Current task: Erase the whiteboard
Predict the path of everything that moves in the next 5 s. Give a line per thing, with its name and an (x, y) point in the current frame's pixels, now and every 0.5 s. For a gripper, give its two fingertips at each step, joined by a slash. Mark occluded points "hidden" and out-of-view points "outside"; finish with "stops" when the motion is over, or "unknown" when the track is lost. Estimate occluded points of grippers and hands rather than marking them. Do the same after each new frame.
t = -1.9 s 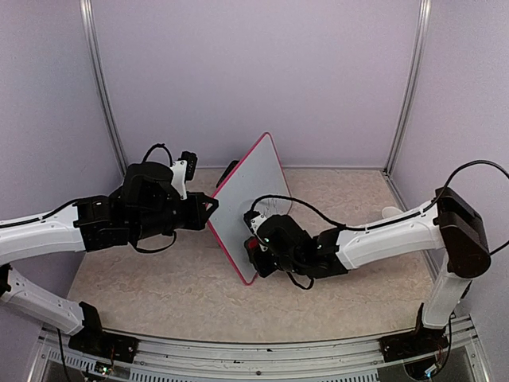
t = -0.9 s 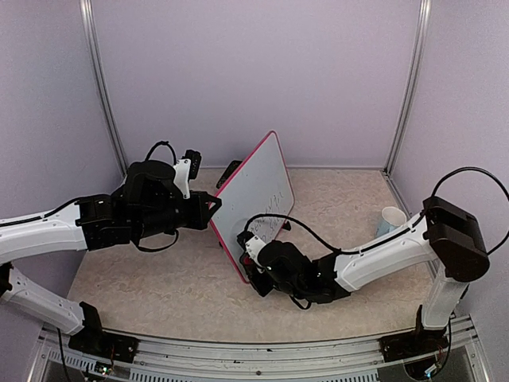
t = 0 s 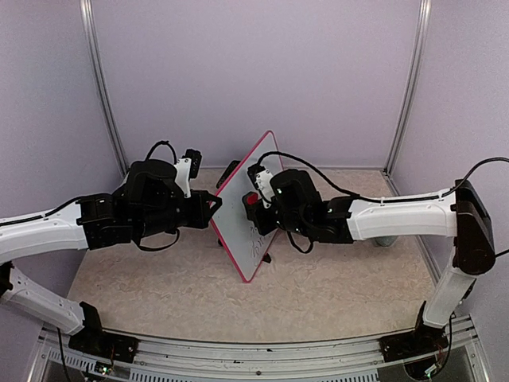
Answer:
red and black eraser: (251, 205) (253, 215) (256, 234) (252, 222) (259, 227) (251, 223) (256, 222) (259, 222) (259, 217) (258, 212) (253, 201)
robot's right gripper: (249, 208)/(257, 204) (250, 219)/(257, 216) (254, 237)/(260, 234) (248, 223)/(255, 219) (259, 232)/(266, 228) (246, 227)/(253, 223) (253, 224)/(260, 221) (259, 227)/(266, 224) (256, 217)/(262, 213) (262, 218)/(268, 215) (250, 202)/(256, 199)

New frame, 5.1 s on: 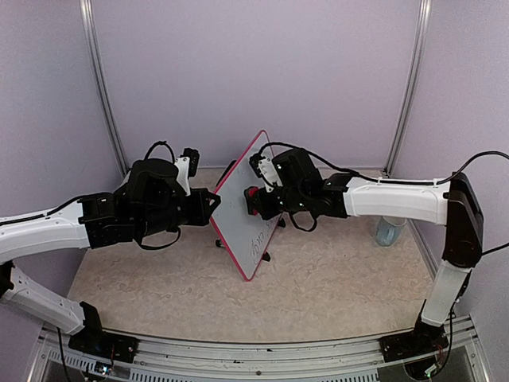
red and black eraser: (252, 200) (262, 219) (258, 201) (265, 219) (261, 198) (265, 215) (263, 215) (265, 213) (267, 212) (275, 198) (286, 187)
robot's left gripper: (217, 200)/(219, 200) (216, 200)/(218, 200) (217, 200)/(219, 200) (217, 200)/(218, 200) (217, 200)/(219, 200) (217, 200)/(219, 200) (217, 200)/(219, 200) (217, 199)/(219, 199) (217, 200)/(219, 199) (221, 200)/(233, 201) (208, 181)/(227, 181)
robot's right gripper: (250, 203)/(257, 200) (260, 222)/(267, 219) (256, 203)/(263, 200) (263, 222)/(269, 219) (260, 203)/(267, 199) (264, 215)/(271, 212) (263, 219)/(269, 216) (262, 213)/(269, 211) (266, 215)/(273, 213) (270, 186)/(278, 184) (284, 188)/(292, 186)

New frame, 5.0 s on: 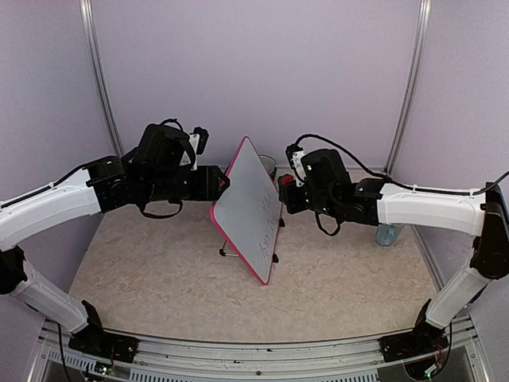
red and black eraser: (285, 187) (292, 185) (295, 185) (295, 190) (279, 203) (272, 208) (271, 208) (274, 210) (269, 208) (269, 208) (277, 213)
robot's left gripper: (209, 182)/(228, 182) (210, 171)/(228, 171) (225, 173)/(234, 173) (232, 171)/(235, 171) (242, 170)/(243, 171) stops
robot's right gripper: (284, 189)/(291, 187) (291, 187)/(299, 185) (293, 186)/(301, 183) (295, 188)/(303, 185) (277, 206)/(284, 204) (269, 208)/(276, 206) (269, 208)/(277, 207) (273, 212)/(280, 210) (264, 209)/(271, 207) (268, 210)/(275, 209) (276, 216)/(283, 215)

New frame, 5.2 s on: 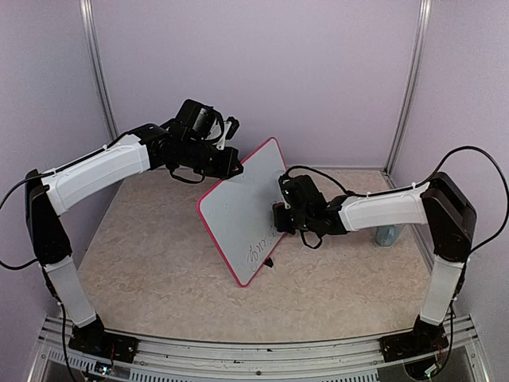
red and black eraser: (279, 215) (274, 201) (284, 206) (280, 201) (283, 203) (284, 202) (283, 198) (282, 193) (286, 198) (288, 208) (283, 216)
robot's right gripper: (276, 215)/(283, 214) (271, 202)/(278, 200) (281, 206)/(288, 206) (273, 190)/(280, 189) (281, 203)/(288, 202) (277, 198)/(284, 197) (279, 200)/(286, 199) (285, 207)/(292, 206) (278, 193)/(285, 193) (290, 205)/(297, 205) (285, 217)/(291, 215)

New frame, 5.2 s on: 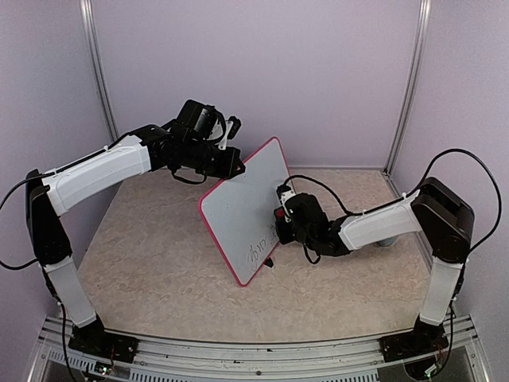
red and black eraser: (281, 220) (269, 227) (258, 234) (247, 240) (238, 257) (240, 267) (247, 267) (241, 267) (240, 264) (240, 261) (234, 260)
robot's right gripper: (278, 221)/(284, 218) (257, 225)/(263, 221) (241, 230)/(247, 225) (246, 244)/(251, 240) (236, 248)/(242, 243) (242, 273)/(247, 268) (249, 267)/(254, 263) (236, 271)/(242, 266) (241, 264)/(247, 260) (244, 260)/(250, 256) (227, 266)/(233, 261)

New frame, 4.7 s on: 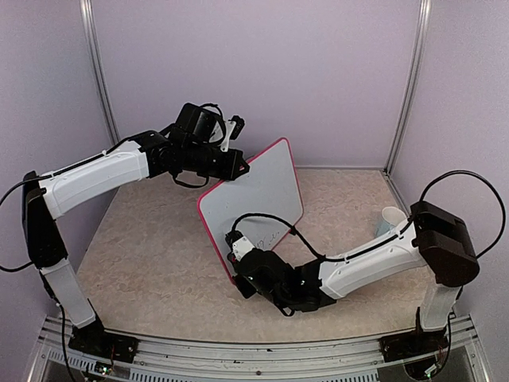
red and black eraser: (235, 263) (233, 258) (238, 248) (229, 238) (230, 259) (231, 254) (228, 231) (234, 234) (239, 242) (244, 251) (249, 260)
robot's right gripper: (235, 264)/(241, 260) (230, 262)/(235, 258) (241, 250)/(247, 247) (228, 242)/(234, 238) (232, 263)/(237, 259) (234, 258)/(240, 254) (231, 241)/(237, 237) (240, 258)/(245, 254) (238, 237)/(244, 234) (246, 257)/(251, 254) (250, 259)/(255, 256)

